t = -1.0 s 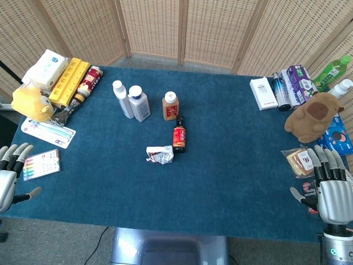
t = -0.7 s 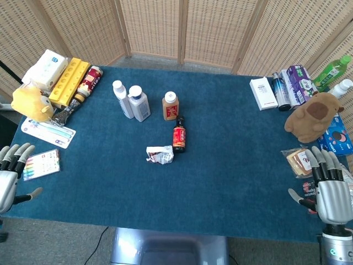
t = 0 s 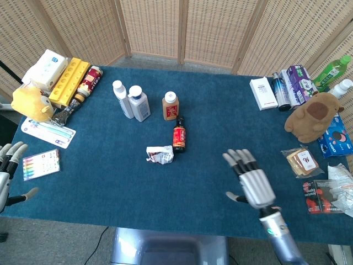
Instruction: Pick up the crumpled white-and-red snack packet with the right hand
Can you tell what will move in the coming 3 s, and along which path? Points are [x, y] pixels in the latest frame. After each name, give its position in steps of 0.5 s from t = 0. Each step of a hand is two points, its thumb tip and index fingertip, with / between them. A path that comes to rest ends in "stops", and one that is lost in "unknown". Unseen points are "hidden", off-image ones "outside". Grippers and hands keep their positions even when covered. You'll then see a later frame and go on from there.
crumpled white-and-red snack packet: [160, 155] [160, 155] [160, 155] [160, 155] [164, 160] [166, 161] [162, 157]
right robot hand: [227, 193]/[223, 155] [179, 190]/[167, 153] [172, 179]/[161, 144] [168, 173]/[157, 139] [168, 170]/[161, 148] [169, 169]/[165, 153] [165, 166]/[160, 149]

